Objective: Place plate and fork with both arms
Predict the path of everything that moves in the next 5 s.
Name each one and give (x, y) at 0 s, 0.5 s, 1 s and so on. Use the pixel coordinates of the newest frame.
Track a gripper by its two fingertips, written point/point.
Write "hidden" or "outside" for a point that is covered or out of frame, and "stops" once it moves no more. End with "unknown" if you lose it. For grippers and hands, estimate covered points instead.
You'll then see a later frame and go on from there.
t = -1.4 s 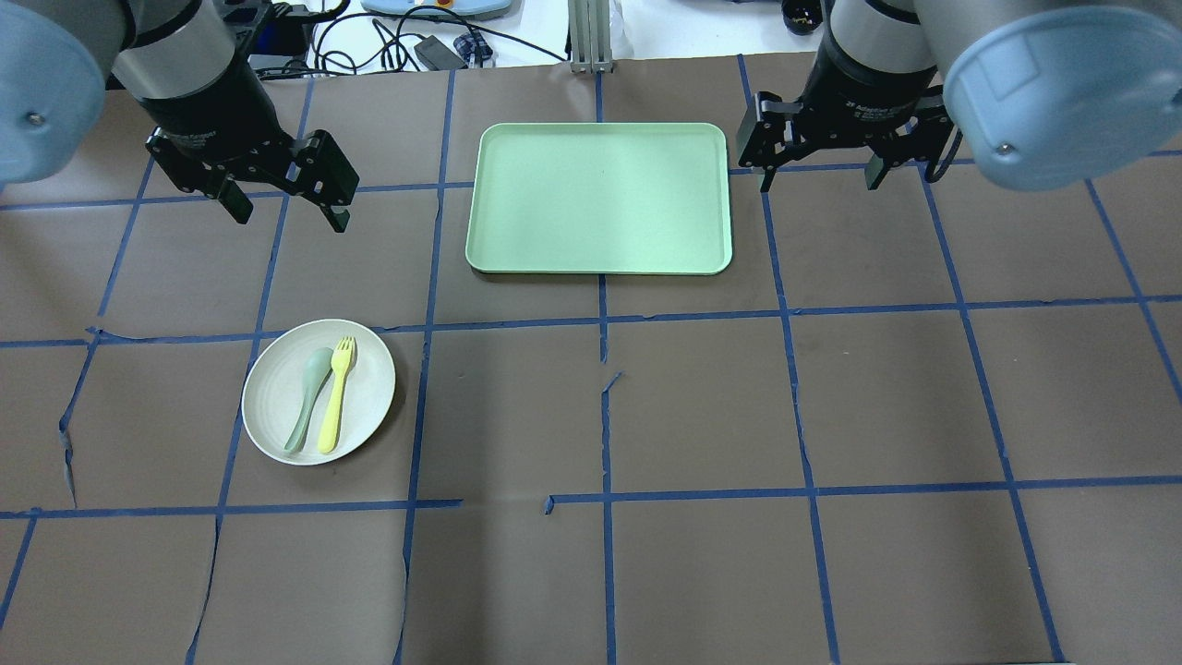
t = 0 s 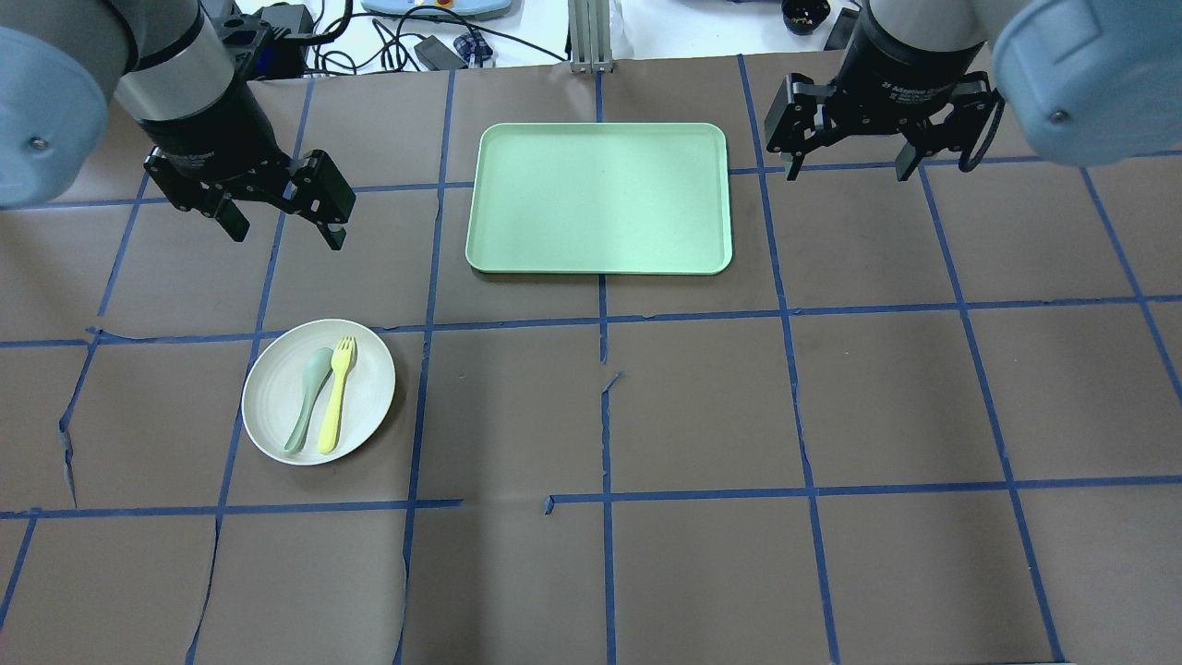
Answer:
robot's left gripper: (249, 235)/(338, 242) (245, 234)/(334, 241) (238, 234)/(328, 242) (231, 234)/(321, 243) (186, 246)/(276, 247) (124, 262)/(209, 261) (145, 308)/(212, 311) (193, 355)/(239, 356) (229, 382)/(270, 381) (238, 388)/(275, 388) (258, 390)/(262, 390)

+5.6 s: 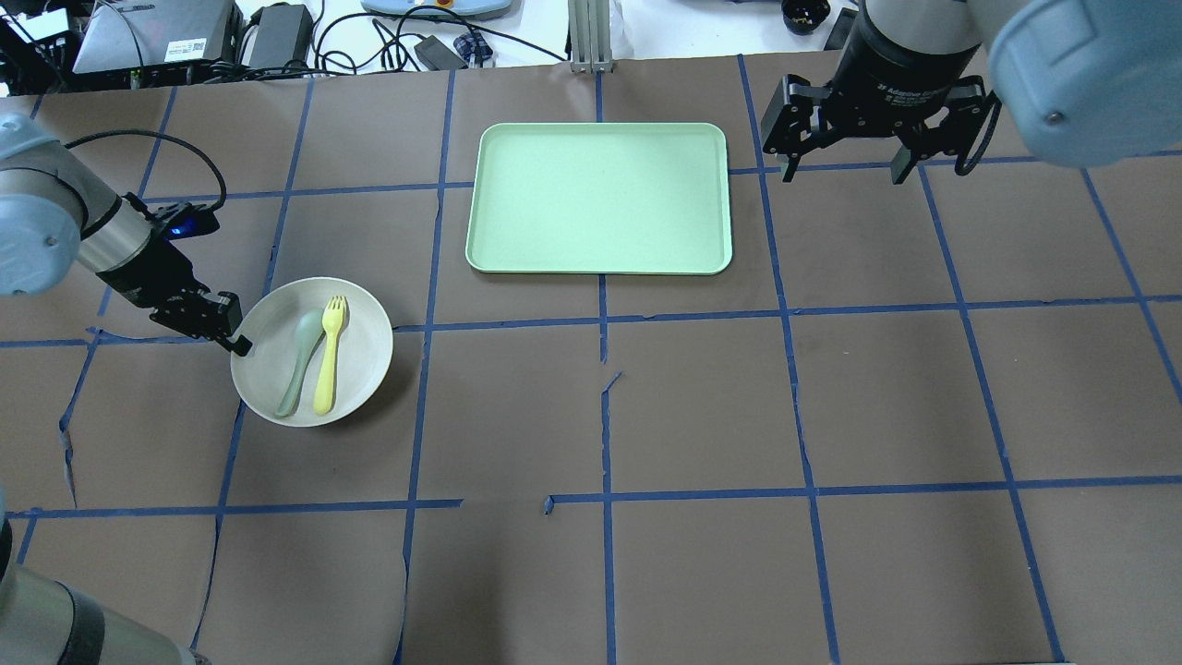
white round plate: (312, 351) (312, 303) (363, 235) (449, 190) (537, 170) (576, 172) (592, 188) (598, 200) stops
yellow plastic fork: (329, 353) (330, 305) (379, 240) (462, 195) (548, 176) (587, 178) (600, 193) (606, 204) stops
pale green spoon: (301, 357) (301, 310) (352, 245) (438, 199) (526, 181) (566, 183) (581, 200) (587, 211) stops
robot's left gripper: (246, 353)/(248, 353) (243, 313)/(245, 312) (286, 233)/(289, 233) (381, 178)/(384, 178) (476, 167)/(479, 166) (510, 180)/(513, 180) (528, 198)/(531, 197) (526, 213)/(543, 208) (467, 187)/(524, 174) (342, 155)/(410, 135) (244, 158)/(325, 144)

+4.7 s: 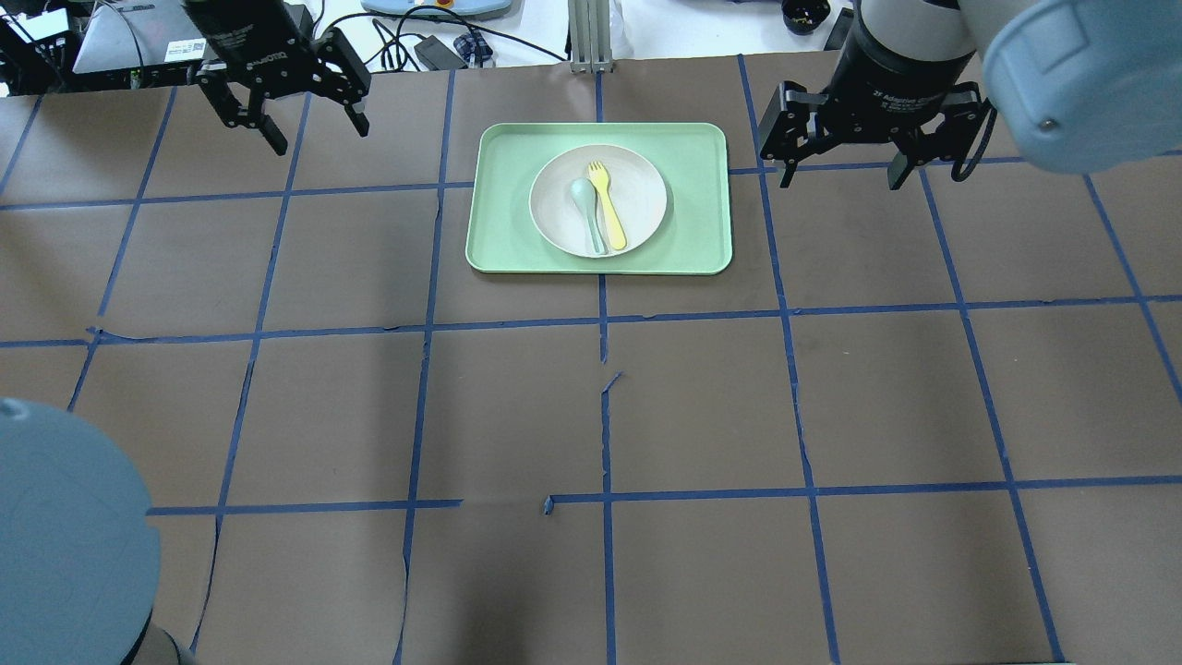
robot's left gripper: (285, 151)/(360, 134) (213, 161)/(299, 147) (198, 195)/(287, 177) (203, 224)/(292, 207) (203, 237)/(294, 223) (225, 237)/(319, 231) (240, 236)/(332, 231) (246, 237)/(337, 232) (253, 244)/(342, 239) stops
robot's right gripper: (789, 178)/(888, 180) (788, 179)/(888, 181) (786, 182)/(886, 184) (784, 184)/(883, 186) (782, 190)/(881, 190) (741, 193)/(827, 191) (649, 197)/(715, 196) (626, 179)/(668, 180) (612, 186)/(646, 186) (605, 197)/(634, 197) (607, 209)/(636, 210)

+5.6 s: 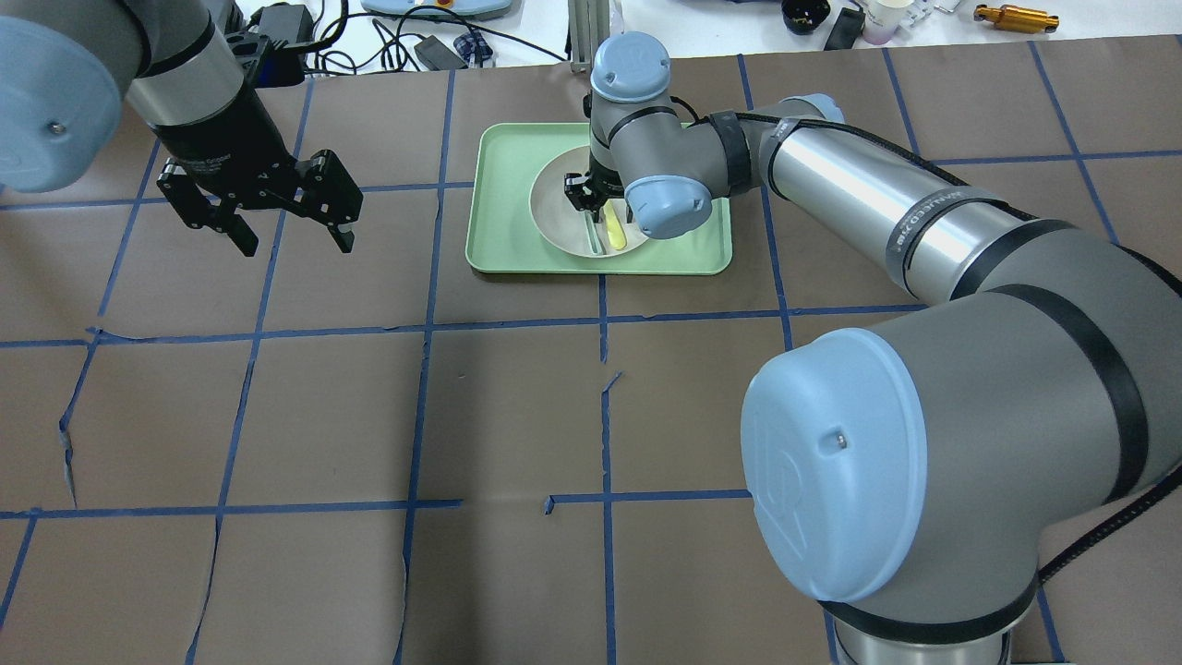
yellow plastic fork: (608, 205) (608, 205) (609, 205) (609, 201) (629, 178) (661, 181) (691, 202) stops
robot's right gripper: (602, 212)/(632, 213) (603, 214)/(628, 214) (604, 215)/(627, 215) (609, 215)/(622, 215) (622, 189)/(636, 189) (682, 185)/(696, 186) (692, 212)/(705, 214) (689, 215)/(703, 217) (678, 203)/(727, 208) (698, 183)/(761, 188) (715, 176)/(801, 183)

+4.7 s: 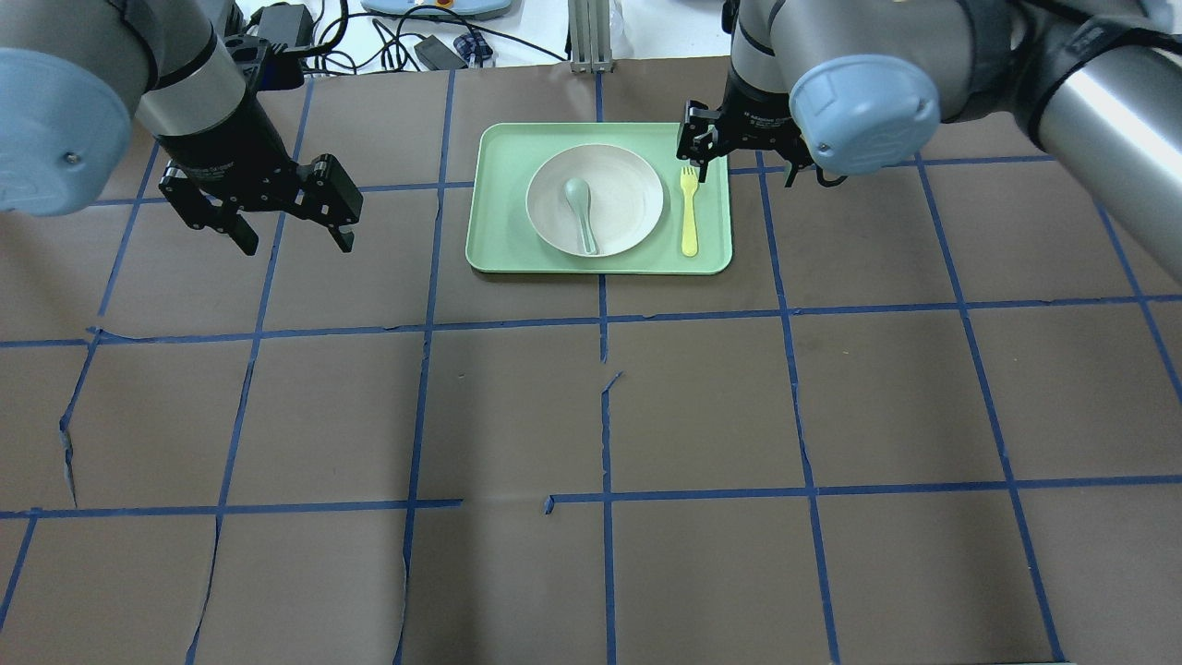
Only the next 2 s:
robot's right gripper: (709, 176)/(783, 181) (720, 179)/(811, 184) (745, 200)/(842, 196) (786, 162)/(886, 164) (792, 155)/(892, 157)

